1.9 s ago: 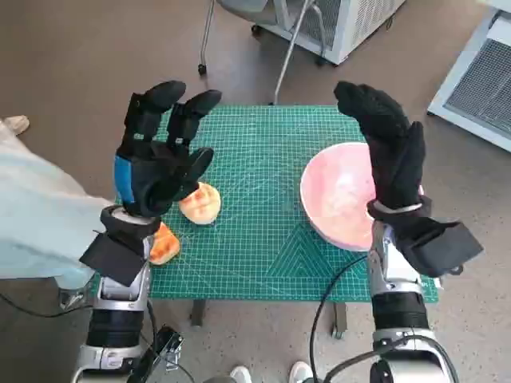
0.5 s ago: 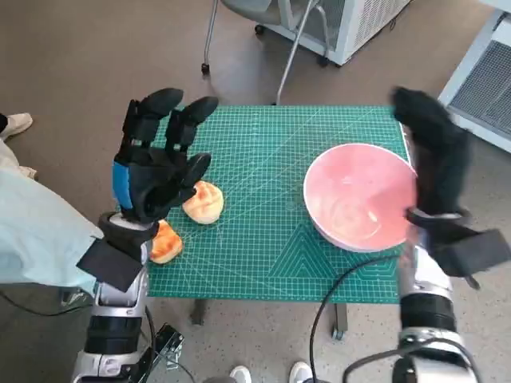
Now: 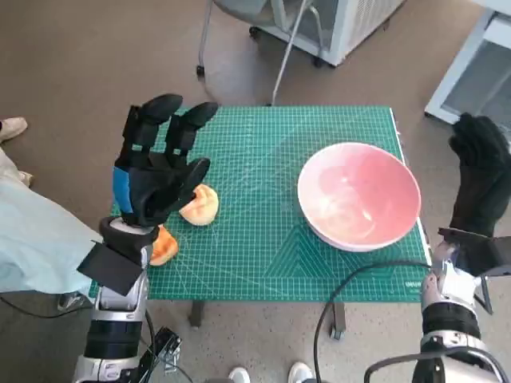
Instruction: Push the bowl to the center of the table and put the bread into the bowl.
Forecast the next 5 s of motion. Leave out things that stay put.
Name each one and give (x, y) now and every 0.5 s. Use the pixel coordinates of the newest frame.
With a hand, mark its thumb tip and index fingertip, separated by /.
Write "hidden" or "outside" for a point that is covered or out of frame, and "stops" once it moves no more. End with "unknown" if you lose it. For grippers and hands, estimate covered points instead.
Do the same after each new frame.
pink bowl: (360, 196) (360, 196) (342, 197) (324, 198) (305, 196) (285, 192) (274, 190) stops
hand on the left: (205, 162)/(215, 106) (204, 162)/(212, 107) (195, 166)/(202, 111) (185, 169)/(192, 116) (171, 176)/(176, 123) (156, 183)/(159, 131) (138, 194)/(139, 142) (124, 224)/(131, 162) (123, 250)/(149, 184) (129, 262)/(173, 210) (132, 251)/(175, 207)
hand on the right: (509, 153)/(466, 117) (509, 171)/(473, 148) (474, 167)/(438, 148) (439, 163)/(403, 149) (418, 151)/(381, 139) (400, 136)/(362, 125) (391, 110)/(352, 100) (389, 97)/(331, 78) (384, 109)/(312, 82) (378, 119)/(307, 92) (381, 120)/(308, 92)

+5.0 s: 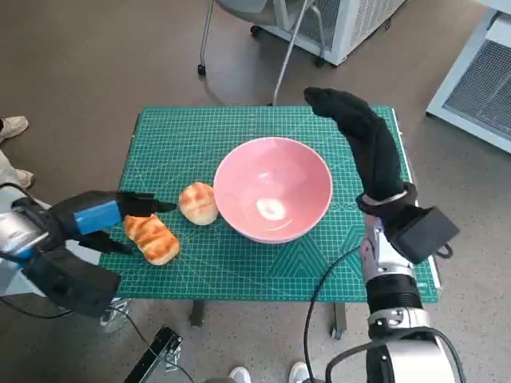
long bread roll: (152, 235) (151, 235) (152, 236) (154, 237) (156, 239) (154, 242) (151, 245) stops
hand on the left: (132, 251)/(175, 207) (129, 255)/(170, 216) (130, 243)/(166, 213) (131, 231)/(162, 210) (133, 219)/(157, 207) (155, 182)/(177, 174) (178, 145)/(196, 140) (169, 155)/(203, 118) (114, 221)/(161, 159) (96, 257)/(151, 200) (100, 267)/(160, 224)
hand on the right: (381, 120)/(308, 92) (386, 123)/(313, 95) (388, 124)/(315, 97) (389, 126)/(316, 98) (391, 128)/(318, 100) (394, 128)/(320, 100) (398, 128)/(323, 100) (410, 132)/(333, 99) (413, 135)/(337, 103) stops

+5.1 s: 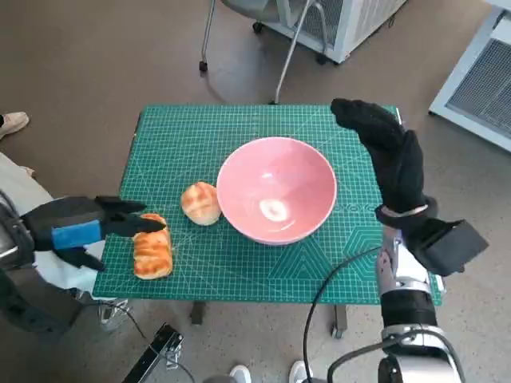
long bread roll: (151, 246) (151, 246) (151, 246) (150, 246) (149, 247) (148, 239) (148, 215) (162, 171) (216, 147) (260, 160) (272, 177)
hand on the left: (103, 267)/(164, 227) (122, 265)/(179, 234) (134, 264)/(188, 240) (136, 263)/(183, 245) (136, 263)/(174, 250) (136, 256)/(171, 241) (135, 233)/(169, 212) (147, 192)/(181, 166) (197, 167)/(234, 143) (247, 180)/(283, 157) (262, 194)/(296, 164)
hand on the right: (410, 132)/(335, 103) (412, 134)/(337, 106) (415, 134)/(338, 106) (418, 137)/(341, 108) (421, 140)/(344, 110) (420, 141)/(343, 111) (418, 143)/(341, 113) (416, 143)/(339, 114) (417, 143)/(340, 114) (423, 144)/(346, 114) (432, 148)/(353, 116)

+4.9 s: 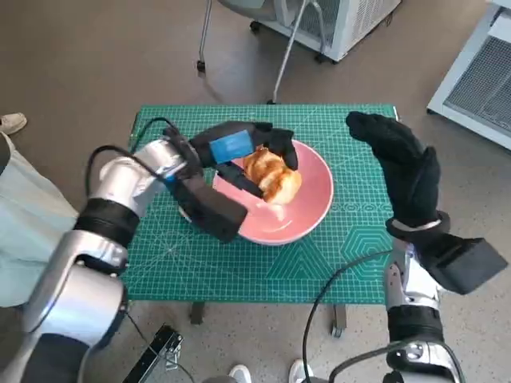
long bread roll: (271, 174) (276, 191) stops
round bread bun: (200, 203) (200, 203) (200, 203) (200, 203) (200, 203) (200, 203) (201, 203) (203, 203) (197, 198) (170, 185) (160, 112)
hand on the left: (262, 194)/(295, 167) (262, 195)/(299, 155) (226, 182)/(259, 124) (201, 180)/(229, 114) (192, 194)/(215, 134) (184, 208)/(200, 153) (192, 214)/(210, 168) (201, 218)/(221, 177) (196, 215)/(216, 180) (171, 203)/(191, 170) (168, 135)/(180, 91)
hand on the right: (430, 148)/(351, 117) (441, 148)/(362, 113) (437, 147)/(359, 112) (434, 146)/(356, 111) (432, 143)/(353, 110) (430, 140)/(350, 109) (431, 140)/(351, 108) (432, 141)/(352, 109) (434, 145)/(354, 113) (437, 146)/(357, 113) (430, 144)/(352, 112)

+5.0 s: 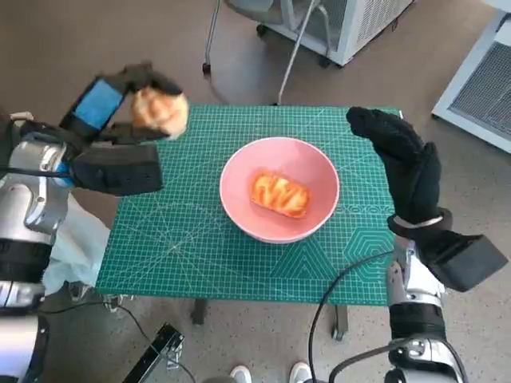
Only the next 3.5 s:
round bread bun: (160, 112) (246, 141) (274, 183) (267, 209) stops
hand on the left: (168, 135)/(180, 91) (244, 164)/(268, 128) (270, 205)/(299, 174) (272, 207)/(302, 166) (253, 187)/(277, 138) (230, 164)/(246, 110) (230, 165)/(241, 101) (231, 166)/(237, 94)
hand on the right: (430, 144)/(352, 112) (428, 142)/(349, 110) (432, 144)/(351, 110) (438, 146)/(356, 110) (443, 141)/(358, 103) (447, 135)/(360, 95) (429, 126)/(348, 85) (415, 118)/(338, 77)

